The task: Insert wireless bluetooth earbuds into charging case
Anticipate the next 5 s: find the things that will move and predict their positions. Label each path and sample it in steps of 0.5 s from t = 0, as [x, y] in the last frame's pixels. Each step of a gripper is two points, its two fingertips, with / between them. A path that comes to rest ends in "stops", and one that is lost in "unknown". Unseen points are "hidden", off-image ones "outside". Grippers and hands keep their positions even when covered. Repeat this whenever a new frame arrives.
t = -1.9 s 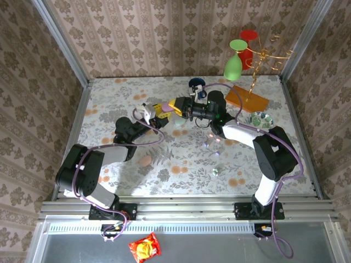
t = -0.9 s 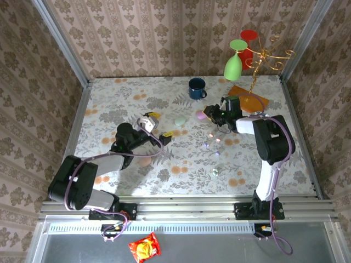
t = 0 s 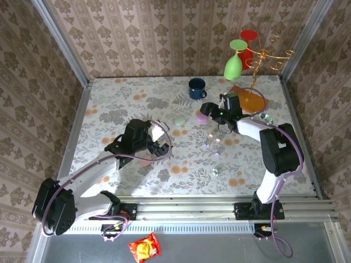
pink earbud charging case: [145, 161] hidden hidden hidden hidden hidden hidden [181, 130] [183, 117] [180, 113] [177, 112]
robot's left gripper: [158, 126]/[171, 142] [147, 144]/[157, 160] [144, 158]/[150, 167] [149, 157]/[152, 163] [172, 135]/[175, 141] [177, 133]/[180, 140] [179, 134]/[181, 141] [175, 129]/[181, 143] [162, 113]/[171, 126] [170, 105]/[176, 121] [177, 106]/[180, 118]
robot's right gripper: [201, 107]/[211, 112] [200, 111]/[210, 115] [200, 111]/[211, 115] [200, 111]/[211, 114] [188, 124]/[197, 124] [179, 134]/[187, 133] [177, 136]/[182, 136] [180, 132]/[182, 132] [186, 114]/[187, 116] [186, 110]/[185, 112] [181, 112]/[180, 114]

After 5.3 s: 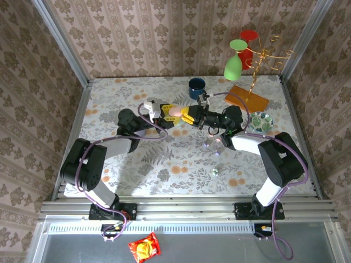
robot's left gripper: [178, 109]/[180, 116] [178, 110]/[179, 117] [177, 111]/[179, 120] [172, 105]/[176, 119] [178, 102]/[181, 114] [181, 105]/[183, 115] [180, 104]/[183, 113] [180, 104]/[182, 113] [181, 106]/[182, 113] [181, 108]/[182, 114] [180, 114]/[181, 120]
robot's right gripper: [181, 112]/[180, 114] [178, 112]/[178, 116] [178, 114]/[178, 116] [181, 106]/[180, 108] [181, 104]/[181, 107] [181, 104]/[181, 107] [181, 105]/[181, 108] [181, 106]/[181, 108] [181, 107]/[181, 109] [181, 107]/[180, 111] [186, 108]/[187, 113]

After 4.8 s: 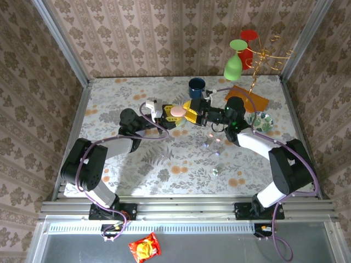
pink earbud charging case: [178, 111] [175, 121] [176, 127] [176, 126] [175, 128] [172, 126] stops
robot's left gripper: [180, 110]/[182, 117] [178, 120]/[179, 126] [178, 126]/[179, 133] [178, 126]/[179, 133] [178, 129]/[179, 136] [174, 127]/[176, 133] [174, 127]/[175, 134] [174, 128]/[175, 134] [174, 128]/[175, 134] [174, 128]/[175, 134] [171, 126]/[173, 133]
robot's right gripper: [184, 106]/[184, 112] [185, 114]/[193, 110] [176, 133]/[185, 117] [177, 127]/[188, 113] [180, 118]/[193, 106] [205, 112]/[219, 109] [209, 131]/[223, 131] [207, 133]/[220, 132] [208, 137]/[220, 137] [211, 138]/[225, 137] [212, 137]/[221, 133]

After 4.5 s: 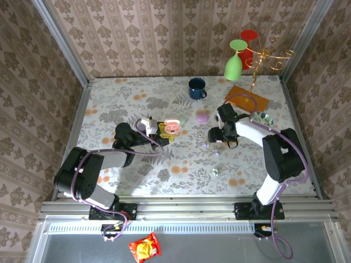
pink earbud: [218, 140] hidden hidden hidden hidden hidden [178, 133] [176, 133] stops
robot's right gripper: [211, 138]/[224, 137] [212, 137]/[221, 133] [216, 139]/[221, 136] [217, 138]/[219, 137] [213, 134]/[216, 133] [195, 125]/[198, 124] [179, 131]/[180, 130] [174, 129]/[176, 127] stops

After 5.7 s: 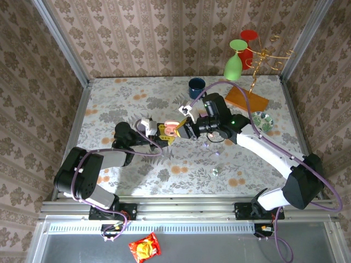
robot's right gripper: [174, 130]/[175, 128] [175, 129]/[177, 127] [173, 130]/[175, 126] [172, 131]/[177, 123] [184, 133]/[191, 124] [200, 127]/[211, 124] [204, 132]/[215, 131] [200, 132]/[211, 131] [194, 133]/[204, 131] [210, 127]/[219, 130] [210, 130]/[215, 135]

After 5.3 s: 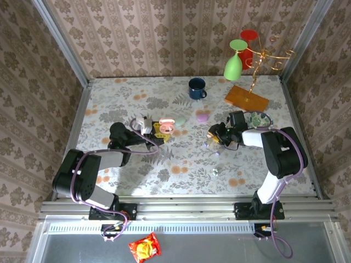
pink earbud: [209, 136] [208, 135] [208, 135] [201, 123] [184, 122] hidden hidden hidden hidden hidden [167, 124]
robot's left gripper: [169, 127]/[170, 134] [169, 127]/[170, 134] [169, 127]/[170, 133] [168, 124]/[170, 130] [168, 123]/[170, 129] [170, 122]/[173, 128] stops
robot's right gripper: [209, 131]/[213, 136] [208, 131]/[211, 134] [209, 131]/[211, 133] [201, 119]/[204, 120] [182, 117]/[185, 116] [169, 120]/[172, 119] [167, 121]/[170, 120] [166, 121]/[169, 121] [165, 121]/[169, 120] [171, 123]/[178, 121] [167, 107]/[173, 105]

